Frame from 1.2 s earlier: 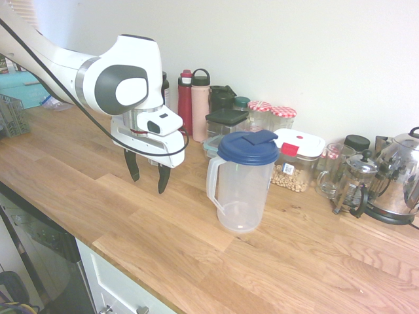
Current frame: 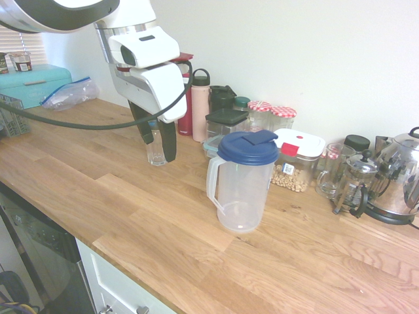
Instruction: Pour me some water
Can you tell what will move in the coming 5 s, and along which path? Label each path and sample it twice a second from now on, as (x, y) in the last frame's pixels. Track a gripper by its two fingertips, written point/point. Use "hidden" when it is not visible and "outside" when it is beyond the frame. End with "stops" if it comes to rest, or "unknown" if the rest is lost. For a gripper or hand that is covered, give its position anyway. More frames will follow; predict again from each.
clear pitcher with blue lid: (244, 181) (244, 181) (244, 181) (244, 180) (242, 179) (222, 153) (202, 126) (186, 106) (183, 115) (179, 123) (176, 130)
gripper: (172, 155)/(152, 139) (207, 169)/(183, 151) (226, 176)/(202, 159) (227, 174)/(209, 162) (222, 171)/(213, 165) (221, 169)/(217, 167) (202, 115)/(198, 114) (171, 79)/(166, 79) (157, 86)/(152, 86) (175, 89)/(170, 90) (178, 96)/(174, 98)

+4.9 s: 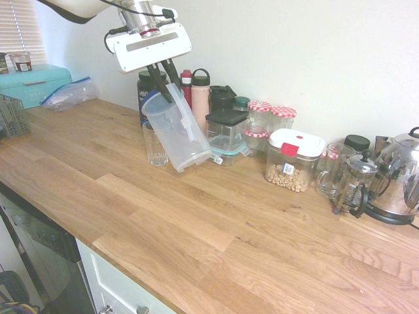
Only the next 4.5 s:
clear pitcher with blue lid: (177, 130) (174, 132) (176, 133) (180, 130) (194, 119) (213, 119) (243, 139) (261, 157) (256, 172) (255, 179)
gripper: (177, 94)/(173, 96) (180, 97)/(176, 99) (182, 98)/(178, 100) (182, 89)/(178, 91) (192, 64)/(187, 65) (218, 102)/(212, 102) (240, 139)/(234, 138) (248, 151)/(243, 150) (242, 166)/(238, 165) (244, 171)/(236, 169)

